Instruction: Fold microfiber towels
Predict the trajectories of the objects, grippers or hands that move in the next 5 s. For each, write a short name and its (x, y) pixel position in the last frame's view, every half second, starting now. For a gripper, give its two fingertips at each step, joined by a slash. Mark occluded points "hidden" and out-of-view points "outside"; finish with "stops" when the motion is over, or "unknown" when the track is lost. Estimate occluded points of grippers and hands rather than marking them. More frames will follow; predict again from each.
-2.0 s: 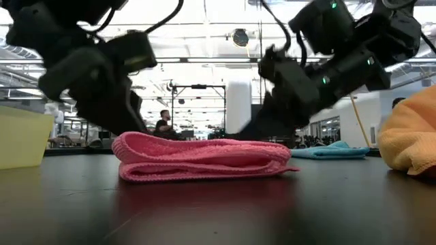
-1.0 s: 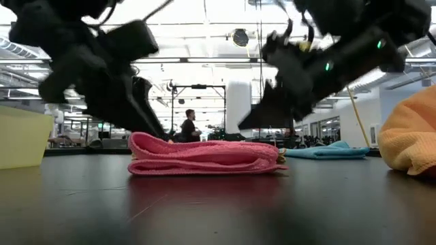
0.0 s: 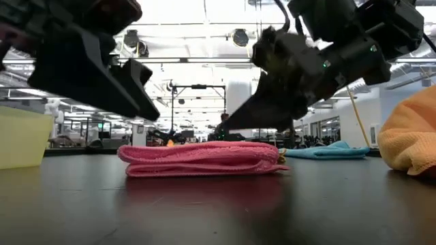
pink microfiber towel: (203, 158) (211, 158) (217, 158) (213, 157) (214, 158) (211, 156) (219, 151) (223, 148) stops
left gripper: (136, 118)/(157, 120) (158, 136)/(167, 134) (164, 145)/(170, 143) (153, 154)/(178, 147) (150, 154)/(162, 150) (154, 146)/(160, 144) (171, 139)/(176, 136) (187, 133)/(195, 130) (191, 141)/(202, 135) (180, 147)/(190, 140) (176, 136)/(181, 131)
right gripper: (221, 125)/(225, 130) (231, 139)/(236, 143) (226, 131)/(231, 136) (221, 144)/(235, 151) (234, 145)/(241, 150) (236, 142)/(240, 146) (246, 118)/(250, 124) (250, 109)/(254, 115) (250, 110)/(254, 116) (252, 115)/(256, 121) (256, 118)/(260, 124)

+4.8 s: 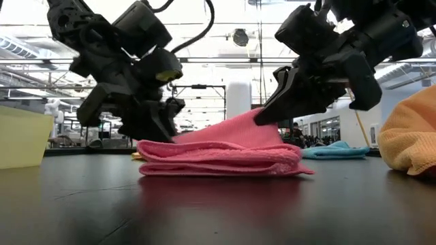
pink microfiber towel: (223, 148) (226, 142) (227, 139) (228, 139) (229, 141) (231, 142) (233, 143) (235, 143) (237, 146) stops
left gripper: (172, 146)/(178, 140) (180, 126)/(184, 122) (179, 119)/(183, 115) (177, 117)/(182, 113) (154, 127)/(163, 121) (159, 134)/(167, 129) (170, 141)/(178, 137) (182, 148)/(188, 144) (172, 129)/(177, 124) (157, 102)/(162, 97) (164, 106)/(169, 100)
right gripper: (253, 119)/(258, 125) (258, 112)/(262, 118) (251, 97)/(255, 102) (223, 111)/(227, 116) (221, 117)/(225, 123) (223, 117)/(227, 124) (226, 117)/(230, 123) (229, 116)/(233, 123) (230, 123)/(234, 129) (231, 131)/(235, 137) (230, 131)/(234, 138)

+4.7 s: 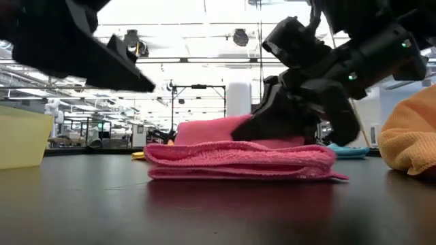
pink microfiber towel: (240, 151) (238, 147) (236, 144) (234, 140) (235, 144) (235, 146) (236, 145) (236, 150) stops
left gripper: (151, 92)/(155, 86) (173, 115)/(178, 110) (196, 139)/(200, 133) (219, 163)/(223, 157) (222, 161)/(226, 154) (216, 149)/(219, 143) (223, 91)/(229, 82) (202, 140)/(207, 136) (206, 134)/(211, 131) (202, 144)/(207, 140) (207, 136)/(212, 131)
right gripper: (231, 134)/(235, 140) (230, 130)/(234, 136) (229, 125)/(233, 132) (228, 121)/(232, 127) (229, 133)/(233, 140) (227, 136)/(231, 142) (232, 103)/(234, 114) (255, 137)/(259, 141) (251, 133)/(255, 138) stops

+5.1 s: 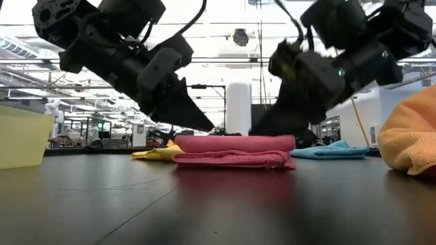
yellow plastic bin: (14, 137) (14, 137) (14, 137) (14, 137) (15, 137) (27, 132) (46, 128) (56, 125) stops
left gripper: (209, 132)/(215, 127) (196, 147)/(202, 144) (117, 82)/(121, 79) (27, 96)/(50, 93) (17, 122)/(39, 123) (57, 122)/(66, 122) (103, 122)/(109, 121) (111, 119)/(126, 118) (140, 127)/(150, 128) (177, 139)/(178, 142) (213, 150)/(205, 157)
right gripper: (248, 133)/(253, 138) (249, 142)/(255, 146) (250, 128)/(254, 133) (250, 128)/(254, 133) (250, 128)/(254, 134) (251, 128)/(255, 134) (252, 103)/(257, 109) (258, 107)/(262, 112) (273, 106)/(278, 112) (290, 102)/(296, 109) (307, 98)/(313, 106)

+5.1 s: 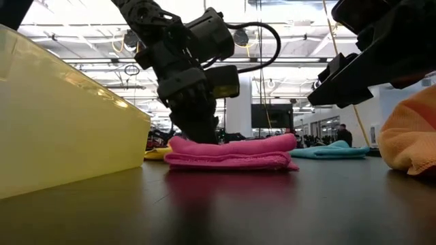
pink microfiber towel: (231, 154) (225, 130) (178, 48) (70, 77) (64, 142) (61, 148) (61, 149) (60, 150) (60, 150) (58, 150) (54, 150)
left gripper: (214, 150)/(206, 156) (210, 120)/(202, 126) (148, 28)/(143, 34) (57, 64)/(55, 68) (52, 135)/(63, 136) (54, 130)/(82, 128) (52, 119)/(86, 114) (42, 121)/(77, 116) (44, 115)/(84, 108) (40, 117)/(77, 110) (51, 91)/(92, 75)
right gripper: (307, 98)/(313, 106) (316, 91)/(325, 105) (331, 59)/(352, 96) (329, 57)/(350, 94) (328, 55)/(349, 92) (328, 55)/(349, 92) (328, 55)/(349, 92) (328, 55)/(349, 92) (328, 55)/(349, 92) (328, 55)/(349, 92) (324, 57)/(347, 91)

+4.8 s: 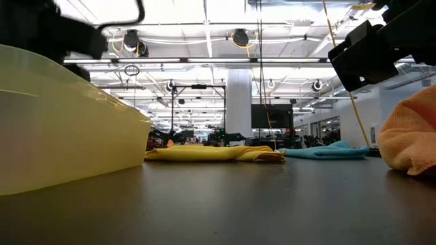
yellow plastic bin: (56, 126) (56, 126) (56, 126) (56, 126) (56, 126) (54, 126) (49, 134) (46, 138) stops
left gripper: (48, 110)/(90, 99) (56, 61)/(95, 40) (79, 34)/(122, 24) outside outside outside outside (0, 119)/(0, 117) (0, 101)/(0, 97) (49, 92)/(50, 87) (173, 116)/(176, 113)
right gripper: (328, 55)/(349, 92) (319, 60)/(345, 88) (273, 75)/(286, 92) (242, 72)/(244, 86) (240, 64)/(241, 80) (240, 64)/(241, 80) (242, 68)/(243, 83) (245, 73)/(245, 87) (253, 91)/(255, 101) (269, 106)/(273, 112) (290, 107)/(294, 112)

